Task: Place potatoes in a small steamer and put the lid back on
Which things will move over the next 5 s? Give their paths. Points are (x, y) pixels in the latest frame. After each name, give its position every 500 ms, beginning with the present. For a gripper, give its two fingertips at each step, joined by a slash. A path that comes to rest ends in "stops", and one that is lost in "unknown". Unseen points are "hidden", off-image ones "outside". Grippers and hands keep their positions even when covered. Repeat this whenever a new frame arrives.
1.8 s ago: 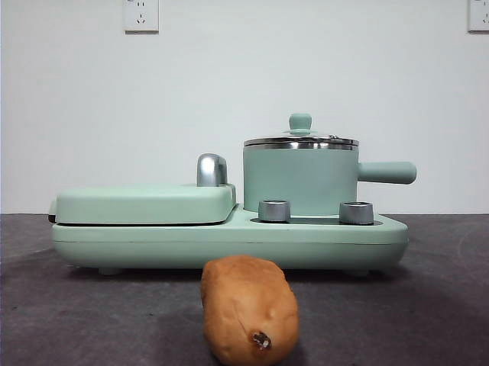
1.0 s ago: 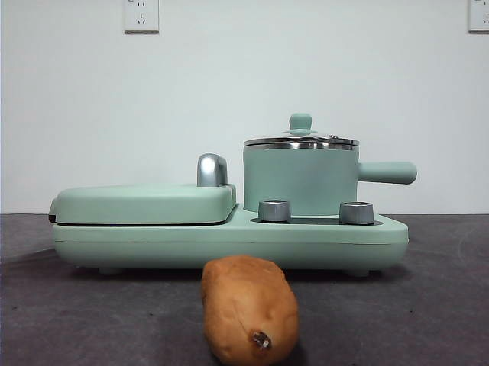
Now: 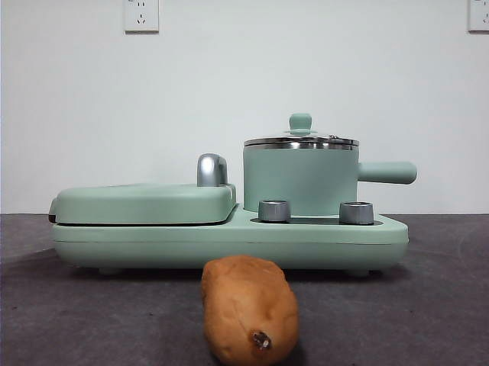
glass pot lid with green knob: (301, 136) (301, 136) (301, 136) (301, 136) (301, 136) (301, 136) (301, 136) (283, 90) (227, 47) (165, 37) (129, 40)
left gripper: outside (145, 7)/(189, 0) (214, 76)/(267, 19) (261, 97)/(316, 68) (279, 117)/(332, 102) (285, 127)/(320, 120) (290, 129)/(315, 126) (273, 79)/(297, 75) (218, 32)/(242, 28) (157, 22)/(182, 20) (121, 24)/(146, 24)
right gripper: outside outside outside outside outside outside outside outside (378, 0)/(444, 9) (307, 46)/(389, 80) (225, 195)/(336, 219)

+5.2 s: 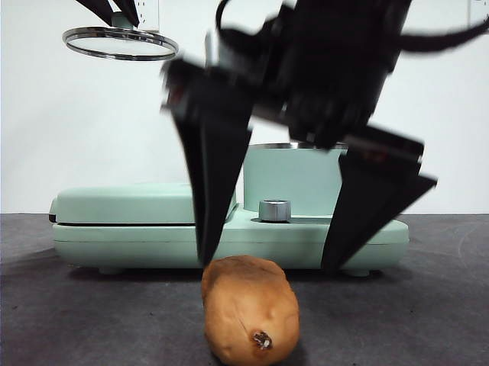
glass pot lid with green knob: (121, 41) (118, 41) (118, 41) (116, 43) (117, 43) (117, 43) (120, 43) (120, 43) (124, 42) (139, 42) (162, 38)
orange-brown potato: (250, 310) (250, 310) (257, 308) (262, 250) (258, 88) (304, 77) (300, 128) (307, 153) (305, 155) hidden hidden
left gripper: (112, 25)/(138, 26) (111, 25)/(135, 26) (110, 25)/(135, 26) (109, 26)/(134, 27) (109, 27)/(134, 28) (109, 27)/(135, 28) (112, 27)/(138, 27) (113, 27)/(138, 27) (117, 26)/(142, 27) (131, 23)/(156, 25) (151, 18)/(179, 20)
right gripper: (205, 266)/(327, 274) (174, 294)/(299, 294) (204, 329)/(296, 311) (219, 270)/(289, 244) (231, 100)/(278, 94) (282, 87)/(321, 83) (280, 138)/(315, 133) (286, 163)/(320, 158) (286, 152)/(321, 149) (290, 106)/(335, 111) (333, 22)/(382, 27)

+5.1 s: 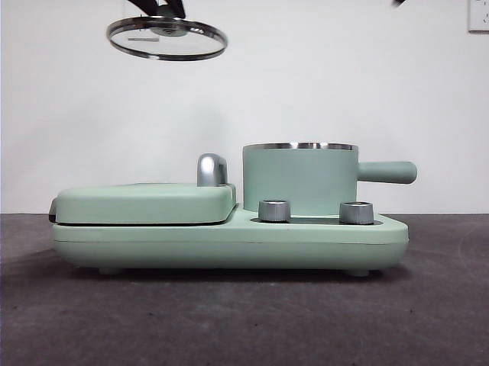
glass pot lid with green knob: (167, 37) (210, 39) (261, 89) (295, 111) (301, 115) (301, 124) (303, 132) (303, 133) (304, 133) (300, 135) (300, 136)
left gripper: (157, 17)/(184, 18) (198, 20)/(226, 18) (249, 73)/(275, 71) (284, 98)/(308, 94) (291, 103)/(314, 99) (291, 113)/(315, 110) (293, 123)/(316, 121) (293, 124)/(317, 121) (295, 124)/(319, 121) (291, 127)/(314, 125) outside

